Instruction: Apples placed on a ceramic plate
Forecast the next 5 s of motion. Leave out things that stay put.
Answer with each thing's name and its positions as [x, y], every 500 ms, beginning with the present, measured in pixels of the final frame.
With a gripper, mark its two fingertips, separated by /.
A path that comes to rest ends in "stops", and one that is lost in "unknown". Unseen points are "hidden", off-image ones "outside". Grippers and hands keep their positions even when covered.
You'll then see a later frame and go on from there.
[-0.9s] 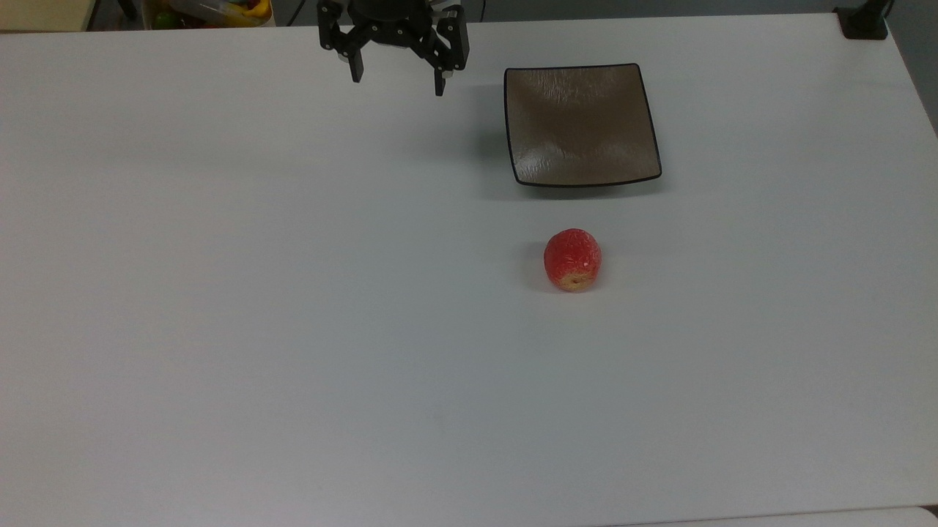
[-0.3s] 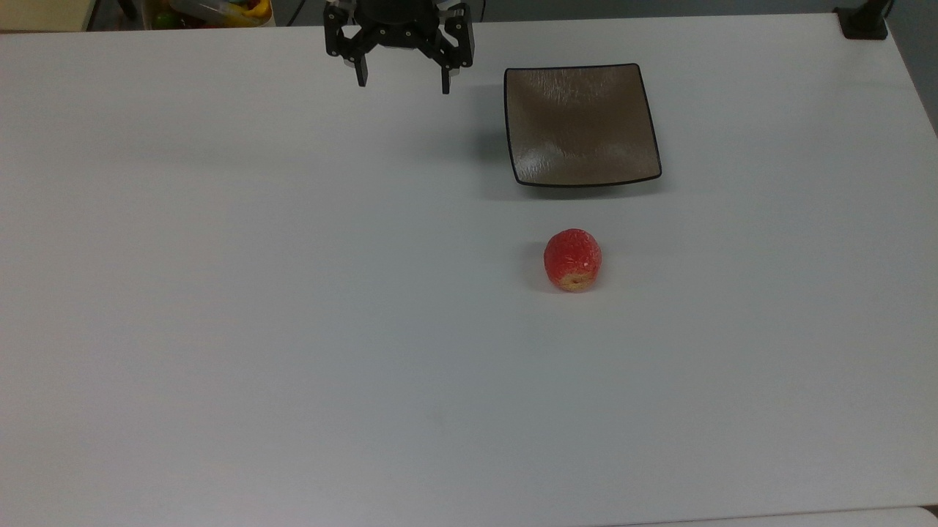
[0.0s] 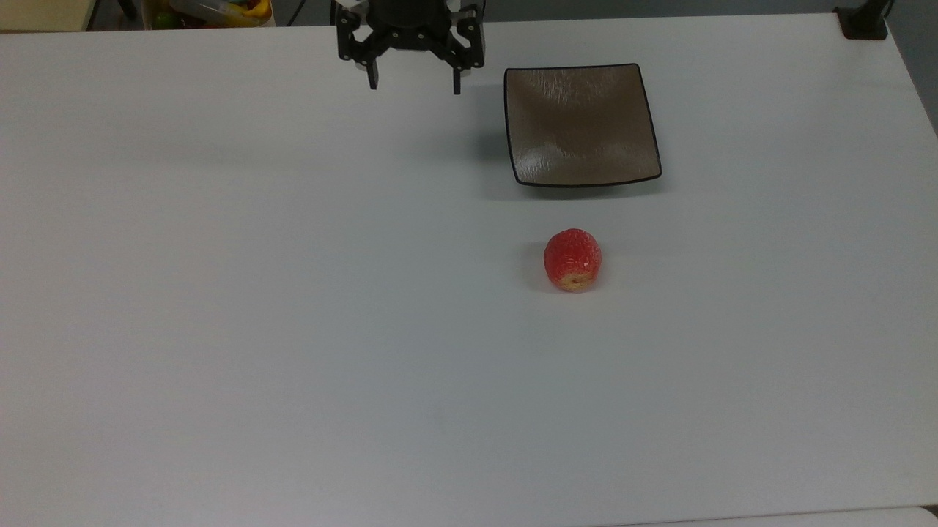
red apple: [572, 259] [572, 259] [572, 259] [572, 259] [572, 259] [572, 259] [564, 257] [564, 237] [566, 184] [563, 150] [565, 134]
black two-finger gripper: [374, 88]/[457, 94] [439, 132]/[520, 134] [500, 192]/[577, 195] [524, 225]/[598, 232] [537, 239]/[610, 244] [536, 250]/[607, 255] [537, 255]/[593, 259] [536, 236]/[594, 241] [538, 182]/[597, 187] [536, 147]/[592, 150] [539, 131]/[595, 132]

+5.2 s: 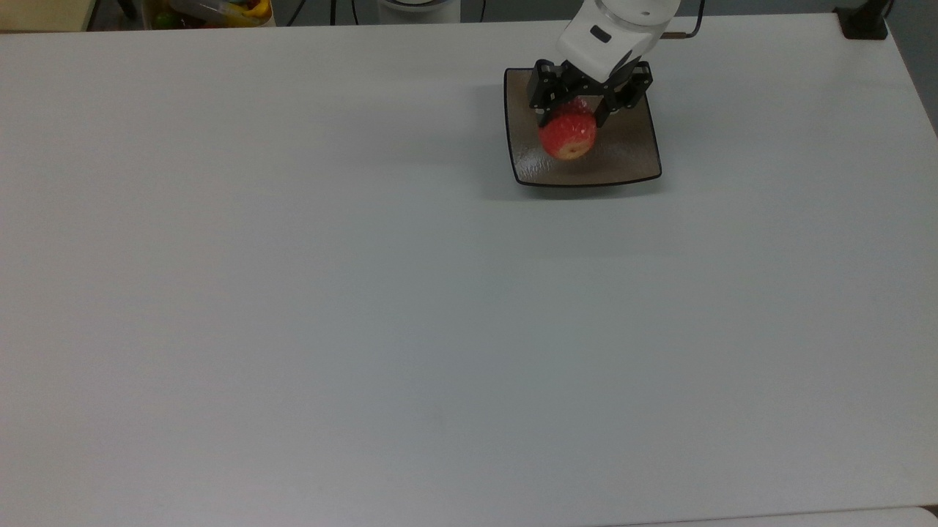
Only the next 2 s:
red apple: [567, 129] [584, 98] [592, 140] [583, 132] [583, 132]
black two-finger gripper: [541, 126]/[598, 126] [535, 124]/[604, 124] [531, 121]/[602, 122] [501, 97]/[578, 102] [413, 83]/[498, 92]

